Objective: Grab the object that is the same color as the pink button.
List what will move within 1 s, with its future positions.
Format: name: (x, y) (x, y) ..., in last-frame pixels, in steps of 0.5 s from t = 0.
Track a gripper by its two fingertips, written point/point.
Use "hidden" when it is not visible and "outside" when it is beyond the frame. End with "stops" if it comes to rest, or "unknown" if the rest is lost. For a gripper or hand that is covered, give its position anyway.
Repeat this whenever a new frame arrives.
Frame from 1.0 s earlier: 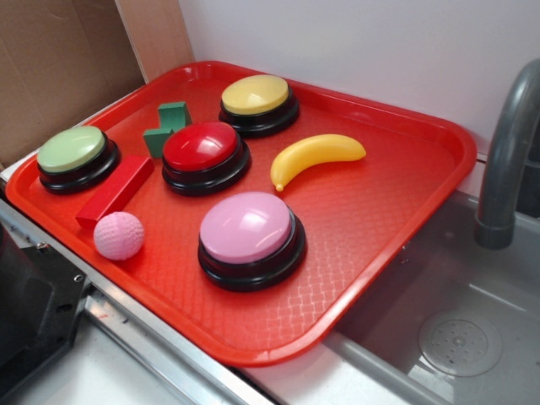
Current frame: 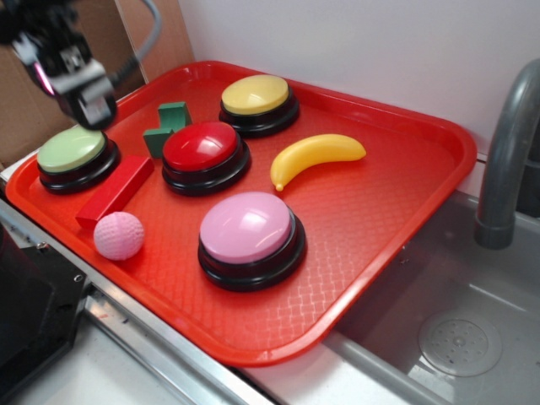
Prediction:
robot's right gripper: (69, 89)/(101, 109) (106, 174)/(135, 204) (114, 207)/(145, 239)

